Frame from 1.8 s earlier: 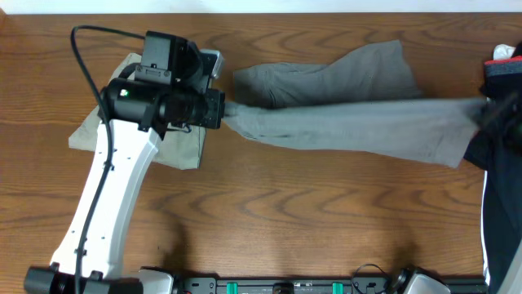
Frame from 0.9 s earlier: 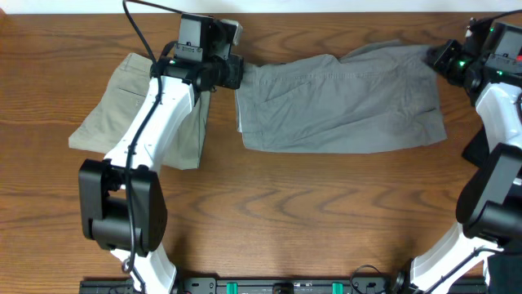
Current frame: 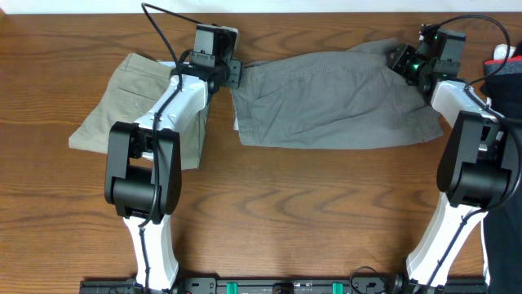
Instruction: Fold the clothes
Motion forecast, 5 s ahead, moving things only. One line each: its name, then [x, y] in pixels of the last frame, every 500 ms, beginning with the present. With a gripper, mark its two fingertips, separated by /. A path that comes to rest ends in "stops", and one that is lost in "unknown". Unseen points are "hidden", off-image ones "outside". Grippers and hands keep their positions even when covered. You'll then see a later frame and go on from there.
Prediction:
gray shorts: [338, 99] [338, 100] [338, 100] [350, 106] [353, 108] stops
robot's left gripper: [224, 65]/[235, 67] [219, 66]/[228, 69] [247, 106]/[250, 107] [245, 109]/[249, 110] [248, 92]/[260, 96] [290, 142]/[293, 144] [289, 145]/[293, 147] [288, 147]/[291, 148] [312, 79]/[321, 84] [307, 103]/[312, 106] [258, 85]/[265, 87]
robot's right gripper: [387, 50]/[396, 56] [394, 85]/[399, 88] [405, 130]/[406, 131] [441, 146]/[442, 147] [435, 105]/[436, 106] [353, 91]/[355, 92] [391, 77]/[394, 79] [440, 94]/[444, 97] [422, 90]/[425, 92] [345, 132]/[348, 132] [355, 154]/[357, 154]

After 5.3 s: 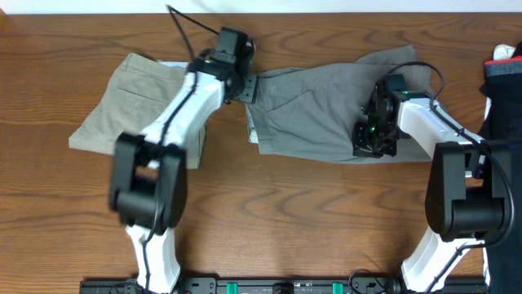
gray shorts: [354, 110] [355, 110] [356, 110] [355, 112] [335, 116] [268, 104] [249, 100] [238, 108] [238, 108] [238, 108] [267, 112]
folded khaki shorts: [147, 113] [147, 113] [147, 113] [147, 113] [147, 113] [147, 113] [147, 113] [147, 113] [147, 113] [147, 113] [169, 115]
robot's left gripper: [233, 85]/[255, 90] [236, 118]/[267, 116] [253, 126]/[275, 121] [265, 126]/[269, 125] [230, 104]/[230, 104] [211, 65]/[212, 65] [172, 70]/[173, 70] [151, 95]/[153, 95] [159, 93]/[160, 93] [157, 93]/[166, 92] [147, 95]/[178, 88]
robot's right gripper: [355, 154]/[359, 154] [351, 118]/[373, 120] [351, 116]/[371, 117] [351, 115]/[371, 117] [351, 114]/[370, 116] [351, 112]/[370, 115] [351, 111]/[370, 115] [355, 109]/[368, 112] [322, 106]/[326, 106] [315, 116]/[319, 116] [360, 121]/[363, 122]

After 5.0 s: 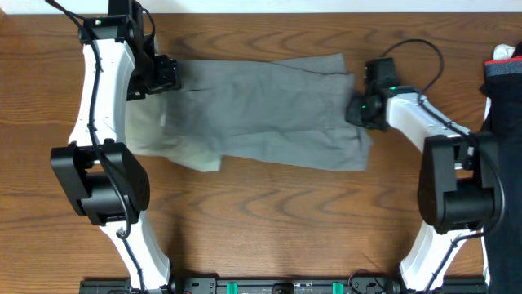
gray shorts: [267, 112] [303, 115] [310, 116] [310, 116] [310, 118] [313, 120] [317, 122] [321, 122] [333, 122] [351, 123] [352, 123]
folded khaki shorts: [169, 115] [201, 118] [207, 118] [206, 118] [162, 127] [154, 129] [148, 129] [144, 129] stops
robot's left gripper: [147, 95]/[178, 88] [158, 90]/[179, 86] [192, 107]/[192, 107] [177, 119]/[178, 119] [122, 131]/[123, 131] [117, 115]/[120, 114] [165, 89]/[178, 86] [200, 110]/[218, 105] [205, 109]/[225, 103] [230, 104]/[252, 98] [242, 116]/[262, 107]
robot's right gripper: [360, 121]/[363, 122] [400, 126]/[403, 127] [400, 125]/[403, 127] [399, 125]/[403, 127] [399, 125]/[403, 127] [401, 128]/[406, 130] [409, 133]/[418, 138] [389, 115]/[399, 120] [401, 130]/[402, 131] [415, 132]/[417, 133] [415, 131]/[417, 133]

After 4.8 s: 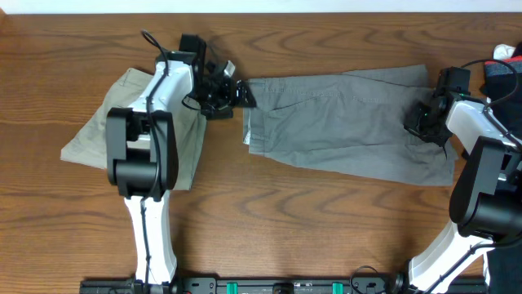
gray shorts: [352, 123] [352, 123] [341, 125] [322, 123] [287, 107] [302, 111] [303, 110] [303, 114] [303, 114] [303, 114] [318, 115]
robot's left gripper: [235, 115]/[256, 107] [260, 118]/[279, 112] [268, 127]/[270, 126] [237, 89]/[240, 89] [249, 72]/[253, 74] [287, 84]/[290, 85] [312, 104]/[315, 105] [326, 112]/[347, 119] [300, 93]/[324, 101] [256, 90]/[271, 90] [267, 108]/[277, 110]
robot's right gripper: [415, 132]/[417, 133] [415, 131]/[417, 133] [414, 132]/[416, 133] [410, 135]/[413, 137] [415, 123]/[419, 125] [407, 122]/[411, 124] [404, 122]/[408, 125] [402, 123]/[407, 125] [375, 110]/[383, 112] [307, 97]/[310, 95] [348, 116]/[350, 116]

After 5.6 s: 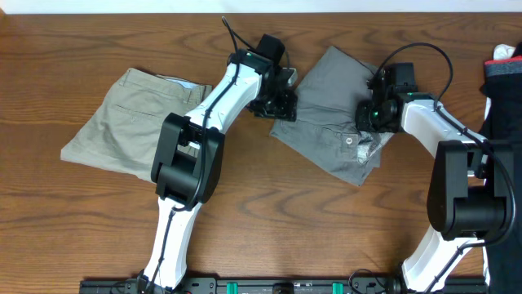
gray shorts: [336, 115] [339, 118] [341, 119] [342, 120] [341, 120] [343, 126] [346, 133] [347, 134] [356, 139] stops
robot's left gripper: [279, 114]/[296, 117] [284, 125]/[285, 126] [283, 125]/[284, 125] [278, 126]/[284, 126] [278, 95]/[293, 97] [278, 92]/[295, 94] [280, 92]/[301, 96] [300, 114]/[320, 119] [320, 127]/[328, 131] [316, 128]/[331, 136] [312, 126]/[330, 136]
robot's right gripper: [357, 123]/[361, 123] [358, 124]/[362, 125] [385, 128]/[387, 128] [404, 120]/[409, 122] [361, 105]/[365, 105] [349, 157]/[354, 158] [357, 163]/[363, 164] [357, 163]/[362, 163] [357, 162]/[362, 162] [358, 162]/[363, 162] [360, 166]/[360, 166]

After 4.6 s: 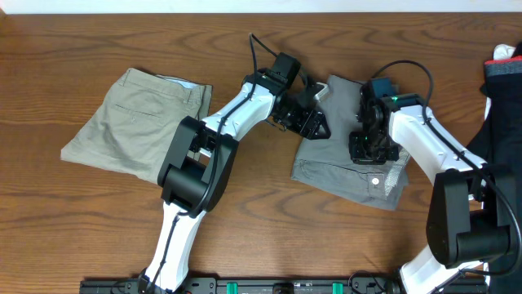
gray shorts: [357, 141] [358, 142] [359, 145] [359, 145] [273, 81] [199, 69] [166, 76] [149, 88] [145, 108] [136, 112] [130, 113]
folded khaki shorts: [144, 129] [144, 129] [144, 129] [144, 129] [144, 129] [142, 131] [138, 134] [134, 140] [132, 146] [127, 152] [124, 155]
robot's left gripper: [314, 127]/[330, 135] [314, 127]/[333, 137] [335, 139]/[340, 142] [330, 138]/[331, 138] [261, 59]/[262, 59] [151, 70]/[152, 70] [135, 82]/[136, 82] [113, 78]/[114, 77] [113, 127]/[113, 127] [99, 107]/[99, 107] [90, 141]/[97, 136]
robot's right gripper: [361, 161]/[363, 162] [360, 166]/[360, 166] [360, 166]/[360, 166] [362, 168]/[362, 168] [371, 118]/[373, 119] [370, 120]/[371, 120] [371, 119]/[372, 119] [372, 117]/[374, 117] [372, 115]/[374, 116] stops

